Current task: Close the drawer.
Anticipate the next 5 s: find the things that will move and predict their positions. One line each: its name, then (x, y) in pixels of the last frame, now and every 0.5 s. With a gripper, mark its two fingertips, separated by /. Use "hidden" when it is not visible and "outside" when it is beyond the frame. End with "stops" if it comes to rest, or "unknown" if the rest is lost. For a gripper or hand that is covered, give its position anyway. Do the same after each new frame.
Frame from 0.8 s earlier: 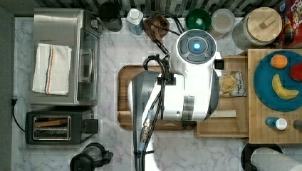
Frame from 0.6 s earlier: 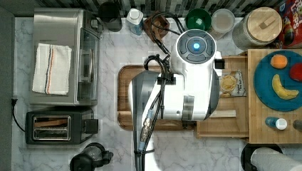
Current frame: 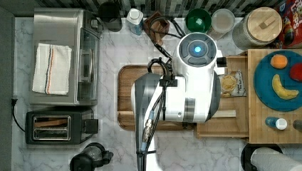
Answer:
wooden drawer: (221, 96) (221, 96) (221, 96) (221, 96) (221, 96) (223, 96) (228, 96) (244, 96) (267, 96) stops
bag of potato chips: (225, 86) (225, 86) (225, 86) (225, 86) (225, 86) (227, 86) (232, 86) (250, 86) hidden hidden hidden
pale wooden block: (222, 114) (222, 114) (222, 114) (222, 114) (222, 114) (225, 114) (229, 114) (246, 114) hidden hidden hidden
gripper: (188, 81)/(179, 74) (192, 85)/(170, 80) (173, 96)/(163, 95) (170, 93)/(166, 93) (178, 94)/(174, 94) (184, 96)/(180, 96) (189, 95)/(185, 96) (204, 95)/(200, 96) (229, 95)/(225, 95) (232, 95)/(228, 95) (232, 95)/(228, 95)

